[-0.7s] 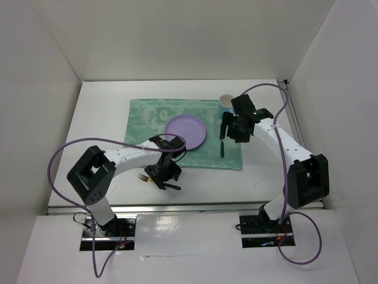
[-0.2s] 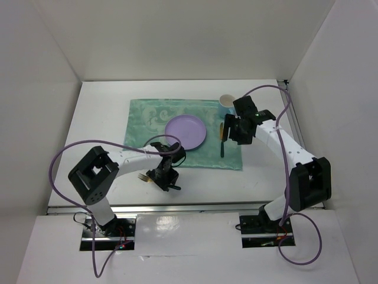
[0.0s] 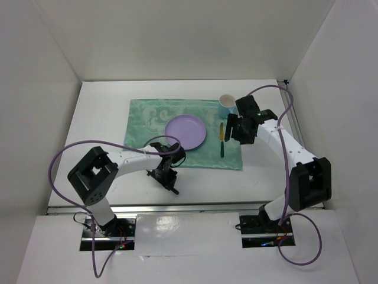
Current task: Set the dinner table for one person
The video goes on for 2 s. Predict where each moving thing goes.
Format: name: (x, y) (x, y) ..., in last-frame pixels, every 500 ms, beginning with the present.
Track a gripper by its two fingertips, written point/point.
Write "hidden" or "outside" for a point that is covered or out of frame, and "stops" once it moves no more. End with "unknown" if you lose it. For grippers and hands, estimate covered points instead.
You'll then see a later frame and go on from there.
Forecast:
gold fork with dark green handle: (161, 180) (154, 159) (148, 130) (146, 133) (149, 135)
robot's left gripper: (169, 189)/(171, 187) (156, 165)/(159, 164) (145, 141)/(147, 142) (144, 142)/(147, 142) (141, 141)/(156, 143)

